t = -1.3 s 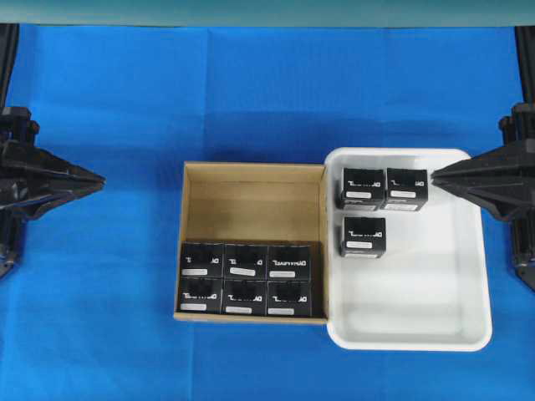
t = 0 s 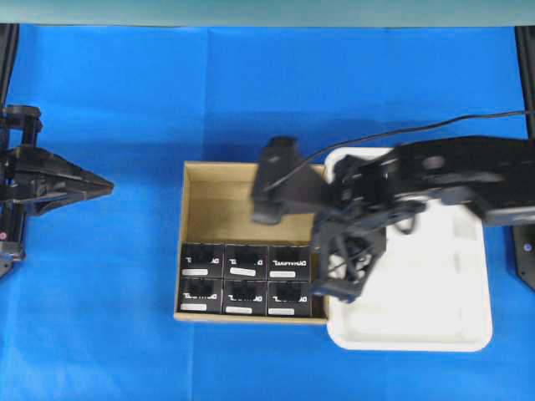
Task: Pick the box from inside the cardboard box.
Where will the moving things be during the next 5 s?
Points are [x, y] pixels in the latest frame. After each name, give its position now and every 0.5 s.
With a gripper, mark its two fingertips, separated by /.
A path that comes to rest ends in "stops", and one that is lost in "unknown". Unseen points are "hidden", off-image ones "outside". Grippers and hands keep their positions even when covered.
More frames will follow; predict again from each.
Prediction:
small black box with white label: [289, 262] [289, 262] [289, 262] [289, 262] [289, 262] [289, 256] [290, 238] [291, 231] stops
robot's left gripper: [95, 175]/[95, 175] [95, 175]/[95, 175] [95, 175]/[95, 176] [92, 183]/[92, 183] [94, 185]/[94, 186] [94, 186]/[94, 186] [95, 182]/[95, 182] [98, 183]/[98, 183] [98, 182]/[98, 183] [102, 180]/[102, 180] [102, 179]/[102, 179]
robot's right gripper: [314, 253]/[314, 251] [293, 261]/[294, 250] [284, 285]/[283, 228] [285, 281]/[286, 225] [284, 280]/[283, 226] [288, 272]/[288, 219] [289, 244]/[289, 192] [290, 250]/[291, 198] [289, 259]/[288, 207] [287, 263]/[285, 212] [288, 256]/[285, 223]

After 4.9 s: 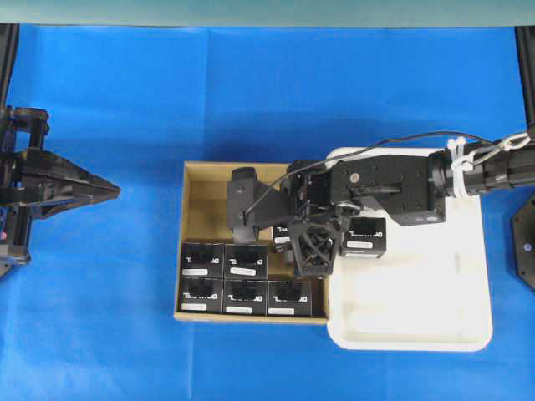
small black box with white label: [293, 231] [292, 233] [289, 196] [373, 186] [433, 217] [420, 234] [410, 237] stops
robot's right gripper: [288, 257]/[285, 220] [287, 257]/[284, 224] [286, 216]/[285, 179] [368, 209]/[368, 168] [430, 241]/[428, 203] [416, 257]/[414, 222] [402, 260]/[400, 226] [402, 262]/[400, 226] [403, 270]/[401, 219] [404, 254]/[405, 198] [404, 224]/[405, 161]

